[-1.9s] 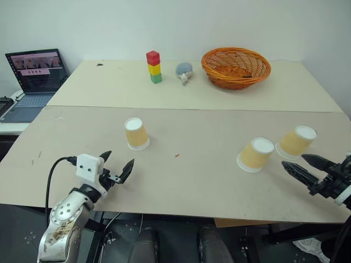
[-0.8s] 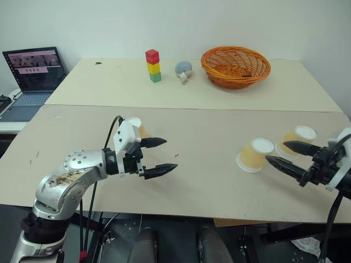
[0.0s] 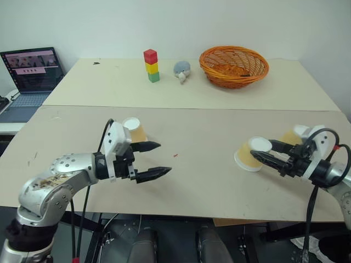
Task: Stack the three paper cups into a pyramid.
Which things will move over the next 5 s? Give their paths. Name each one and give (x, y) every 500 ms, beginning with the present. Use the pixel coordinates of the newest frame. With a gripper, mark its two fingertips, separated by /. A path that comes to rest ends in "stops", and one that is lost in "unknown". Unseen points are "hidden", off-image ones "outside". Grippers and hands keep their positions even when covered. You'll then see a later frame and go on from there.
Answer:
yellow paper cup: (253, 153) (228, 129) (180, 139) (180, 141) (180, 144) stops
left gripper: (161, 145)/(172, 168) (142, 144)/(155, 165) (129, 152)/(144, 172) (142, 152)/(154, 174) (154, 153)/(164, 176) (167, 153)/(174, 180) (170, 154)/(177, 180) (171, 153)/(178, 178) (170, 150)/(178, 175) (168, 149)/(177, 174) (164, 149)/(174, 173)
right gripper: (267, 141)/(250, 151) (243, 115)/(227, 127) (190, 122)/(180, 138) (218, 119)/(207, 134) (247, 117)/(234, 131) (308, 112)/(287, 123) (312, 127)/(291, 134) (321, 128)/(300, 133) (323, 132)/(302, 136) (320, 135)/(299, 139) (313, 129)/(293, 133)

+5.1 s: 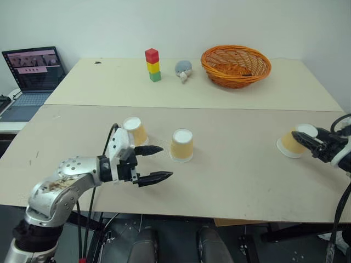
yellow paper cup: (297, 141) (261, 117) (216, 145) (204, 147) (207, 148) stops
left gripper: (163, 149)/(173, 173) (151, 151)/(162, 175) (148, 150)/(160, 173) (147, 149)/(161, 172) (150, 144)/(163, 166) (142, 137)/(158, 155) (114, 126)/(135, 133) (120, 122)/(141, 128) (126, 121)/(145, 127) (129, 114)/(148, 122) (129, 102)/(149, 109)
right gripper: (312, 128)/(291, 132) (277, 100)/(257, 111) (222, 127)/(213, 143) (207, 129)/(201, 146) (219, 120)/(213, 138) (246, 104)/(239, 122) (234, 113)/(228, 134) (237, 112)/(230, 134) (241, 113)/(233, 135) (243, 112)/(235, 134) (245, 111)/(236, 133)

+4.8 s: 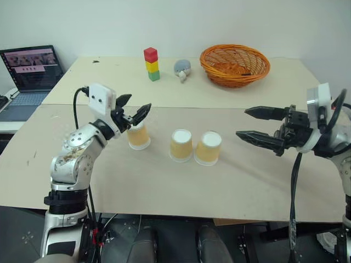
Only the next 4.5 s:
yellow paper cup: (139, 133) (139, 133) (139, 133) (139, 131) (148, 120) (174, 111) (190, 120) (200, 121) stops
left gripper: (132, 95)/(151, 104) (126, 113)/(145, 118) (132, 115)/(150, 121) (132, 115)/(149, 120) (140, 103)/(158, 111) (170, 88)/(185, 104) (190, 97)/(201, 115) (202, 98)/(212, 116) (207, 98)/(214, 116) (201, 70)/(212, 88)
right gripper: (245, 111)/(236, 133) (245, 111)/(236, 133) (248, 109)/(238, 131) (248, 109)/(238, 130) (250, 112)/(240, 134) (250, 134)/(241, 158) (249, 147)/(240, 171) (248, 147)/(240, 171) (250, 146)/(241, 170) (252, 143)/(243, 167)

